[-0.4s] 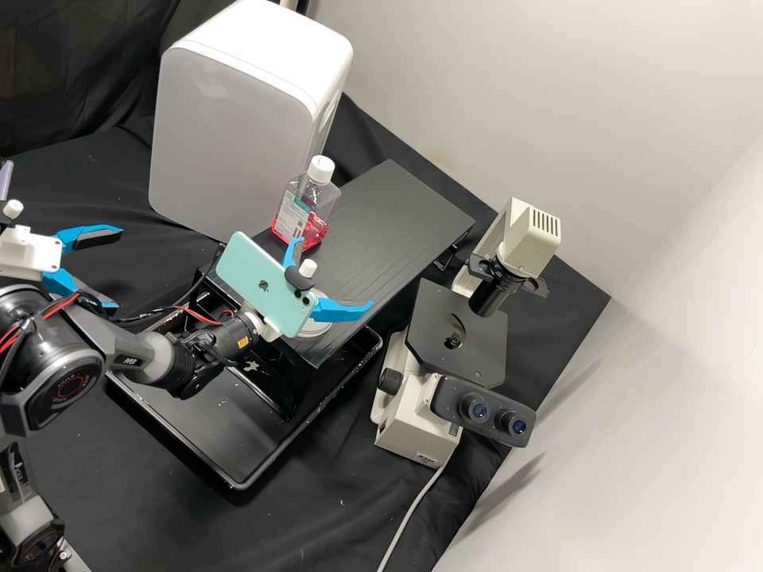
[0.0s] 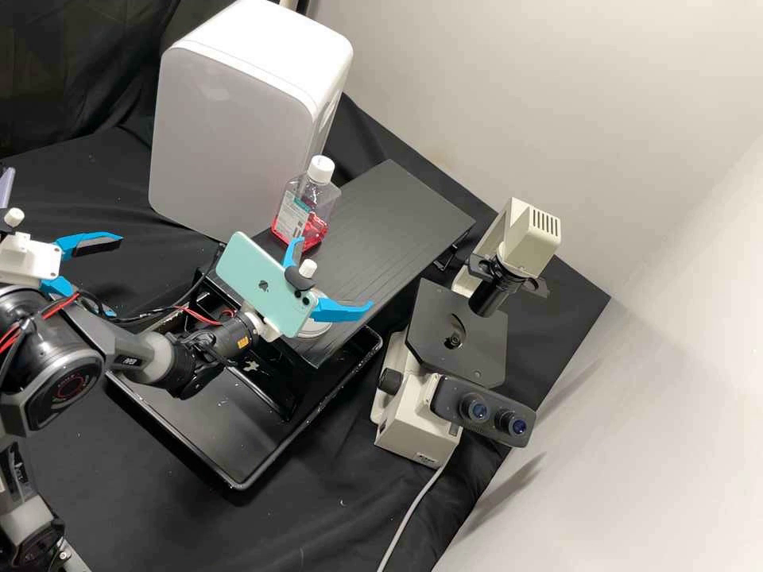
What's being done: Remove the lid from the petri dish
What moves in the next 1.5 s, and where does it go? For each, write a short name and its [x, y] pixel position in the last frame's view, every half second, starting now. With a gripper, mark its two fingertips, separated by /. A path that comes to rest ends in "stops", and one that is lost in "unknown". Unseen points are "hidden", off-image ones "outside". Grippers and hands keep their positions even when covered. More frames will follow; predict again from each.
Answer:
robot's right gripper: [367, 306]/[303, 243] [346, 316]/[277, 252] [336, 337]/[270, 272] [332, 346]/[267, 283]

